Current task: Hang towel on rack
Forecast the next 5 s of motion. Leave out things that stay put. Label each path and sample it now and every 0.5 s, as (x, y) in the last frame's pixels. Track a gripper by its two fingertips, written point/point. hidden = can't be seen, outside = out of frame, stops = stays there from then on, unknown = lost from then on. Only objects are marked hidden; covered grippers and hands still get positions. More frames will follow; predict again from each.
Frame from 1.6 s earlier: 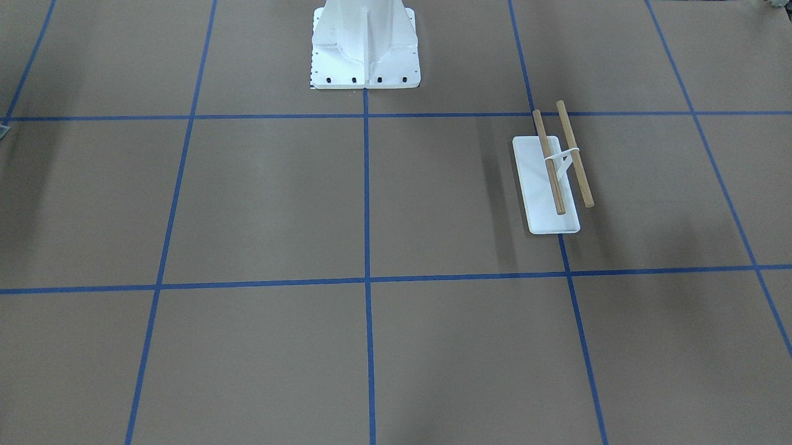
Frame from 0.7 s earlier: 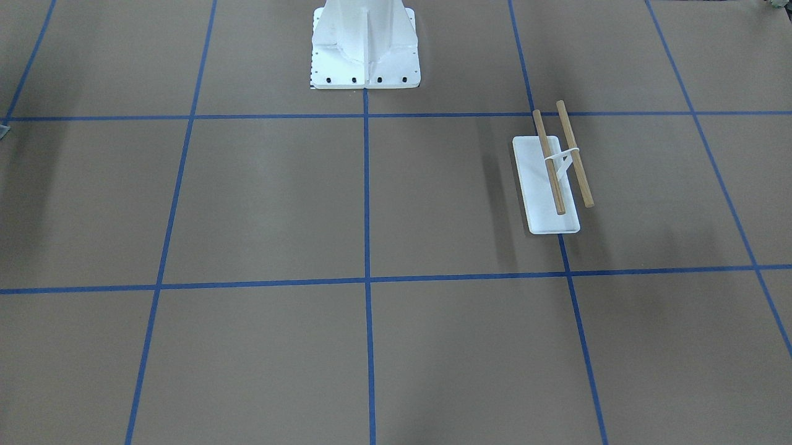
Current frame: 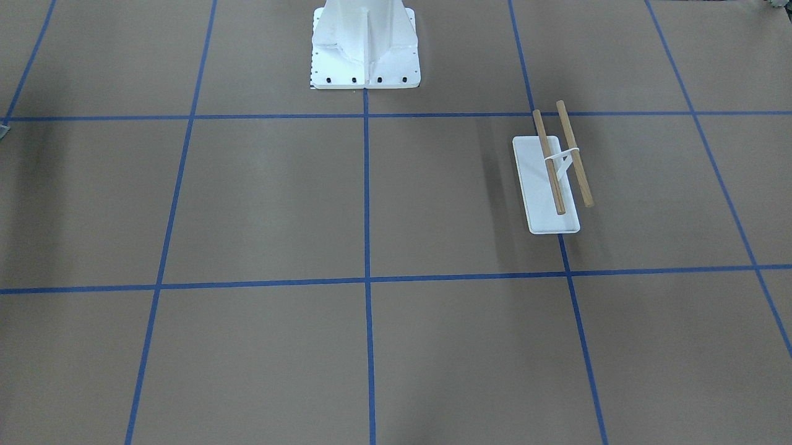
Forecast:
blue and grey towel: (2, 130) (2, 130) (2, 130) (2, 130) (2, 130) (2, 130) (3, 130) (3, 130) (4, 131) (6, 184) (8, 250)

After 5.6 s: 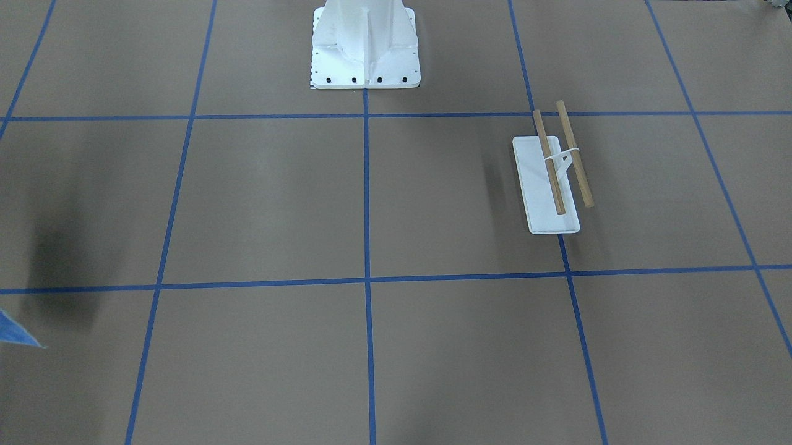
blue and grey towel: (11, 330) (114, 266) (222, 248) (330, 235) (345, 224) (360, 213) (372, 205) stops
robot's left gripper: outside (772, 210)/(721, 186) (625, 206)/(586, 198) (480, 190)/(444, 196) (433, 178)/(402, 190) (428, 180)/(400, 193) (427, 184)/(401, 198) (423, 185)/(398, 197) (415, 182)/(392, 192) (406, 185)/(394, 190) (398, 185)/(398, 185)
robot's right gripper: outside (66, 224)/(65, 224) (201, 207)/(201, 207) (304, 193)/(303, 193) (350, 177)/(350, 178) (363, 167)/(363, 167) stops

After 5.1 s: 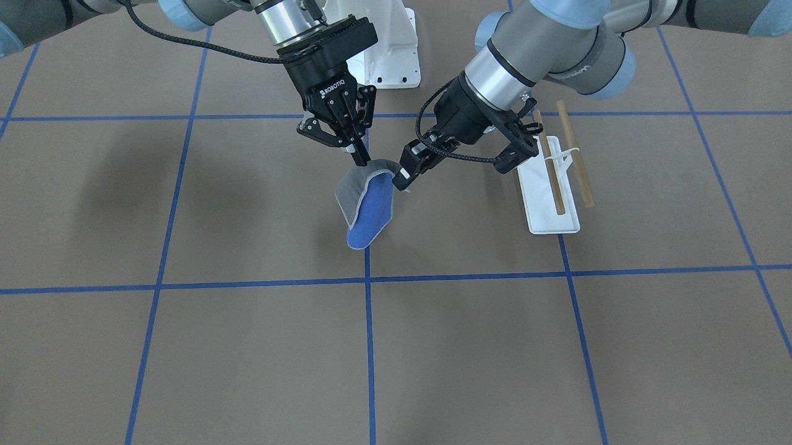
blue and grey towel: (366, 201) (366, 200) (381, 203) (398, 207) (424, 205) (463, 196) (502, 187) (536, 184) (568, 182) (565, 185) (561, 187)
robot's left gripper: (398, 185)/(398, 185) (398, 184)/(398, 184) (399, 185)/(399, 185) (406, 181)/(406, 181) (430, 160)/(430, 160) (486, 154)/(486, 154) (547, 147)/(547, 147) (598, 145)/(598, 145) (658, 173)/(658, 173) (680, 183)/(672, 182) (723, 187)/(689, 182)
robot's right gripper: (366, 163)/(365, 164) (366, 161)/(365, 161) (379, 136)/(341, 159) (360, 140)/(307, 166) (249, 194)/(189, 209) (132, 241)/(67, 262) (12, 254)/outside outside outside outside outside

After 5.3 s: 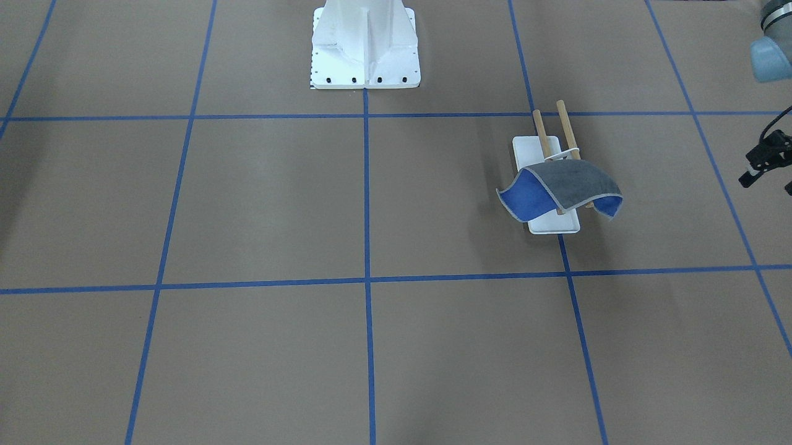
robot's left gripper: (788, 193)/(745, 186) outside outside outside outside outside outside stops

